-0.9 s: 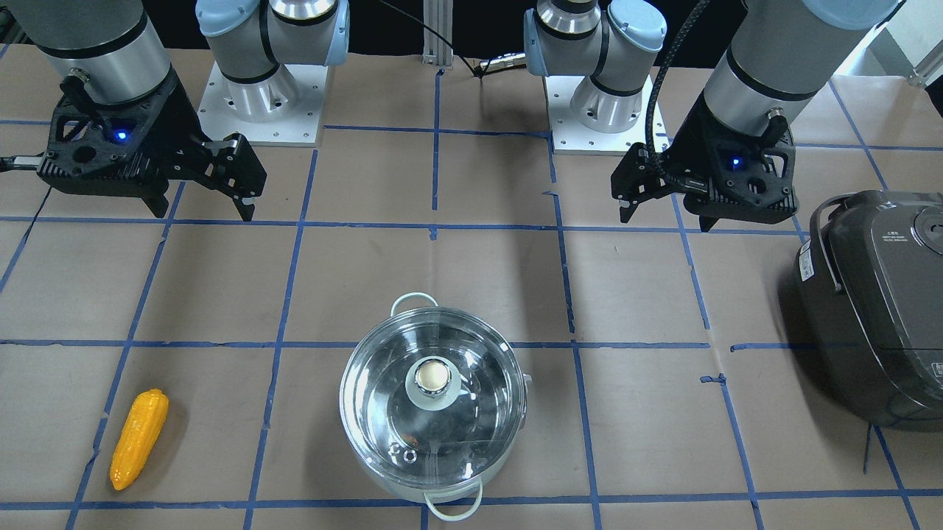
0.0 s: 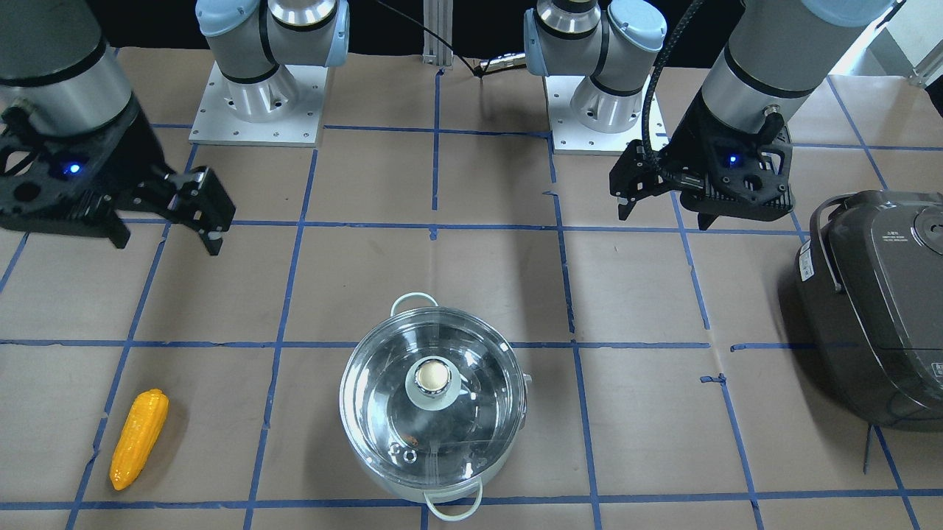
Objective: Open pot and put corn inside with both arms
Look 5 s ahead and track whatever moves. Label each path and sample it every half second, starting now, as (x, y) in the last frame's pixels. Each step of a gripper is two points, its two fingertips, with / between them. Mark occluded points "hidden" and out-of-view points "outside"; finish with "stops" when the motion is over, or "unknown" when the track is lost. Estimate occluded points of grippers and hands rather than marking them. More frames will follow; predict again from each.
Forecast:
yellow corn cob: (140, 437) (140, 437) (140, 437) (140, 437) (140, 437) (128, 437) (134, 421) (157, 393) (227, 389) (332, 402) (396, 412)
glass pot lid with knob: (432, 396) (432, 396) (432, 396) (432, 396) (432, 396) (432, 396) (436, 396) (443, 395) (521, 384) (653, 366) (702, 378)
robot's left gripper: (695, 227)/(623, 218) (640, 274)/(566, 263) (510, 340)/(437, 324) (449, 368)/(381, 353) (451, 372)/(385, 356) (457, 375)/(391, 358) (451, 379)/(400, 364) (452, 379)/(417, 369) (534, 338)/(492, 329) (696, 325)/(653, 320) (737, 359)/(702, 357)
robot's right gripper: (216, 251)/(131, 245) (176, 335)/(94, 328) (178, 405)/(110, 402) (173, 426)/(115, 425) (171, 431)/(121, 430) (156, 436)/(128, 434) (140, 417)/(109, 415) (166, 380)/(133, 380) (243, 375)/(210, 375) (349, 386)/(316, 388) (434, 396)/(403, 397)

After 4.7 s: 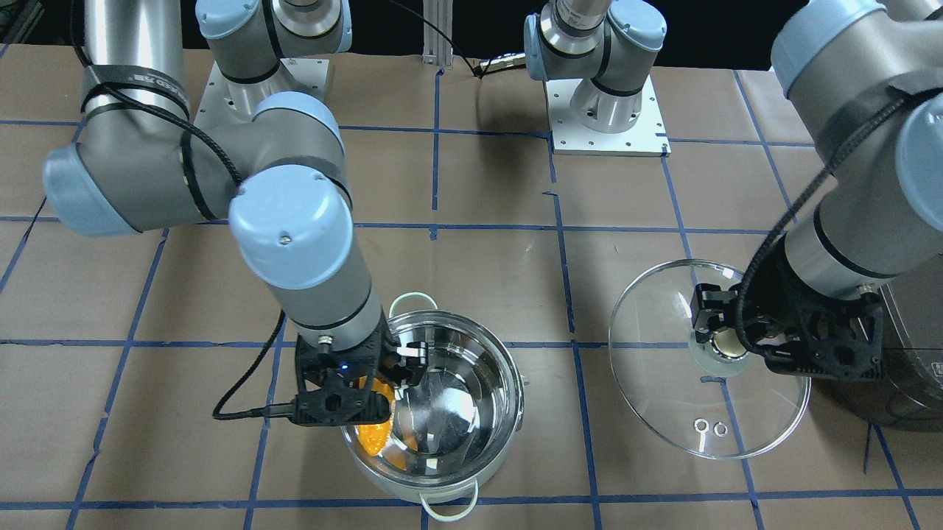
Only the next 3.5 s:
yellow corn cob: (377, 408) (410, 416) (438, 420) (454, 417) (457, 414) (452, 412) stops
glass pot lid with knob: (709, 358) (697, 394) (683, 423) (666, 434) (659, 439) stops
robot's left gripper: (735, 338)/(695, 335) (728, 380)/(695, 377) (702, 407)/(671, 405) (688, 420)/(658, 417) (712, 410)/(655, 404) (733, 326)/(670, 322) (712, 257)/(641, 251) (710, 239)/(638, 234)
robot's right gripper: (395, 392)/(363, 393) (444, 400)/(414, 402) (446, 408)/(418, 410) (458, 400)/(403, 403) (419, 349)/(351, 351) (314, 256)/(241, 256) (279, 214)/(209, 212) (279, 210)/(202, 208)

